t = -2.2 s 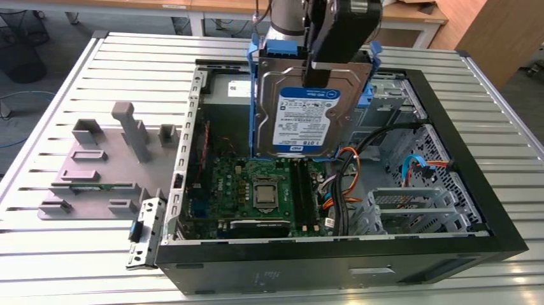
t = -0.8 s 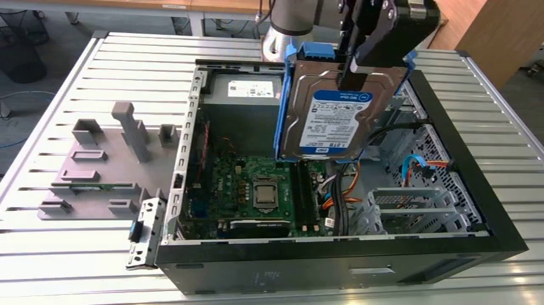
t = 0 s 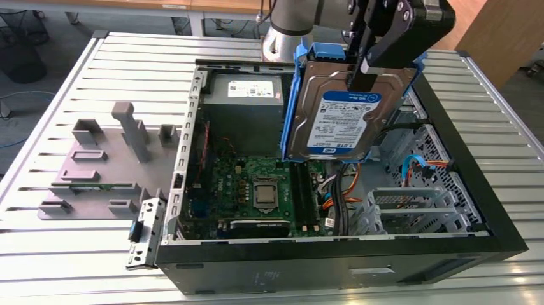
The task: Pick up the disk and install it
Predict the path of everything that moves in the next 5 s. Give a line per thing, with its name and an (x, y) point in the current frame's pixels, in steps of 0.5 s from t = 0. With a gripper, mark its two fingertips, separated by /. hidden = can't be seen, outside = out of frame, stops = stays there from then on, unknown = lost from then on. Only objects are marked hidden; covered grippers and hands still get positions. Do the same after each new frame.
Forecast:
hard disk in blue caddy: (348, 107) (349, 111) (350, 115) (352, 119) (354, 126) (356, 131) (359, 138) (368, 141) (378, 143) (390, 144) (401, 145)
gripper: (352, 70)/(357, 87) (353, 72)/(358, 89) (354, 76)/(360, 94) (357, 82)/(362, 101) (359, 89)/(365, 108) (362, 97)/(368, 117) (364, 102)/(370, 123) (371, 106)/(378, 127) (384, 108)/(391, 130) (400, 110)/(408, 132) (414, 111)/(424, 132)

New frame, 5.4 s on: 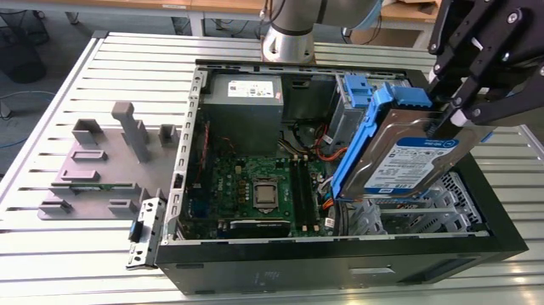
hard disk in blue caddy: (411, 146) (412, 146) (414, 147) (419, 148) (426, 149) (434, 149) (436, 150) (438, 152) (441, 154) (445, 155) (450, 157)
gripper: (424, 112)/(434, 133) (431, 112)/(442, 133) (431, 111)/(441, 133) (433, 113)/(444, 134) (442, 114)/(453, 135) (452, 116)/(464, 136) (456, 117)/(469, 138) (456, 118)/(469, 139) (457, 121)/(470, 141) (464, 122)/(477, 143) (470, 124)/(484, 145)

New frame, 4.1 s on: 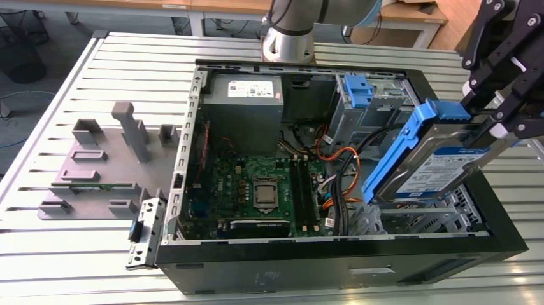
hard disk in blue caddy: (441, 154) (446, 156) (450, 157) (452, 157) (453, 158) (455, 160) (455, 161) (455, 161) (454, 160) stops
gripper: (458, 121)/(471, 142) (465, 123)/(478, 143) (471, 125)/(485, 145) (474, 126)/(487, 146) (474, 127)/(487, 147) (475, 129)/(489, 149) (477, 130)/(490, 150) (476, 131)/(488, 151) (475, 131)/(487, 150) (473, 130)/(486, 149) (471, 128)/(483, 148)

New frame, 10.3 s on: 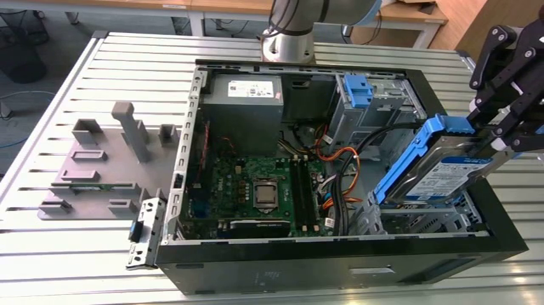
hard disk in blue caddy: (445, 161) (444, 163) (442, 165) (439, 168) (437, 170) (434, 174) (431, 177) (428, 180) (425, 183) (422, 186) (420, 189)
gripper: (467, 134)/(477, 152) (465, 136)/(475, 154) (462, 138)/(473, 157) (459, 142)/(469, 160) (456, 145)/(465, 164) (452, 150)/(461, 168) (448, 154)/(456, 172) (444, 158)/(452, 176) (440, 163)/(447, 180) (436, 167)/(443, 184) (432, 171)/(439, 188)

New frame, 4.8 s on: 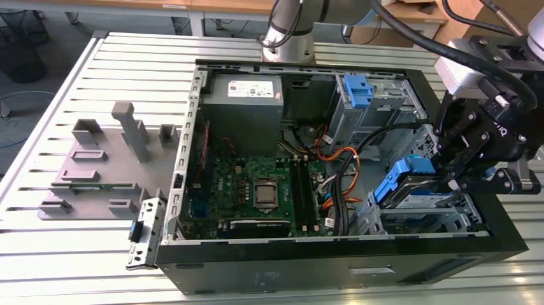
hard disk in blue caddy: (421, 188) (418, 191) (417, 192) (416, 193) (414, 196) (411, 198) (409, 200) (402, 208) stops
gripper: (433, 169)/(441, 187) (430, 173)/(437, 190) (428, 175)/(435, 193) (427, 177)/(433, 194) (426, 178)/(433, 195) (426, 178)/(432, 195) stops

